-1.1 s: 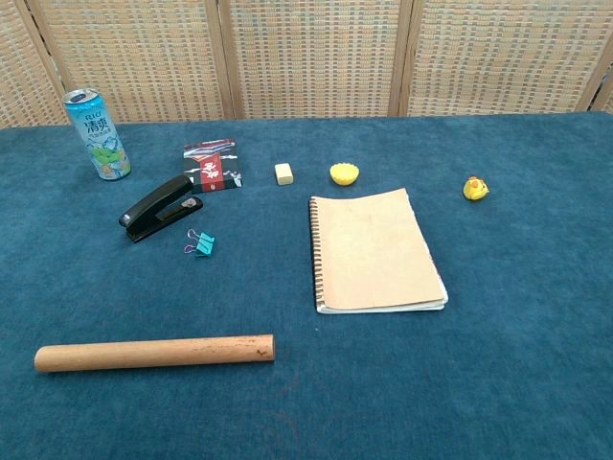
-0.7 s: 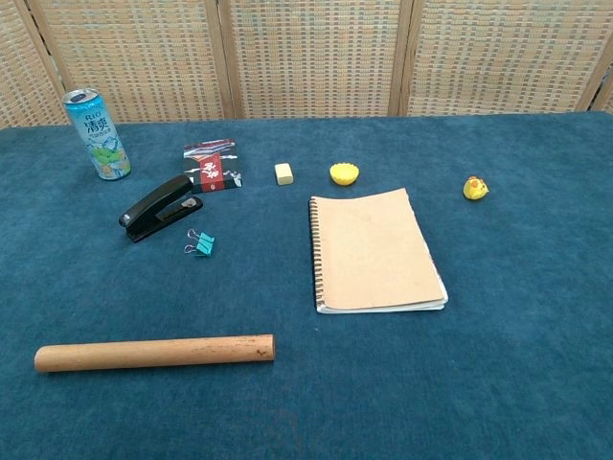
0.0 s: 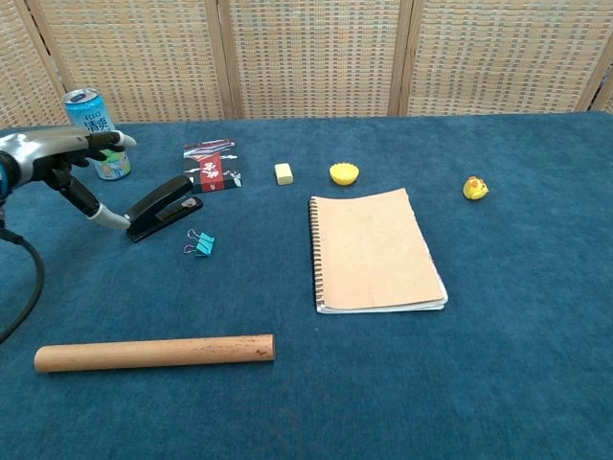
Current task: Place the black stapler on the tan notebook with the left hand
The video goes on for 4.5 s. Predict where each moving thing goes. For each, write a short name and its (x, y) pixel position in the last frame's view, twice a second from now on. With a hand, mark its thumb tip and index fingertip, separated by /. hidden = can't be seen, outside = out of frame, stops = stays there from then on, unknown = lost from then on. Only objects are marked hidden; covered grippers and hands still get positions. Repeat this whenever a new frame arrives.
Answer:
black stapler: (160, 208) (160, 208) (160, 208) (160, 189) (238, 150) (334, 218) (371, 250) (382, 257) stops
left robot hand: (126, 225)/(134, 144) (163, 230)/(154, 171) (173, 216)/(158, 185) (174, 193)/(159, 168) (246, 159)/(245, 122) (339, 230)/(356, 193) (372, 266)/(395, 226) (370, 238)/(417, 159) outside outside

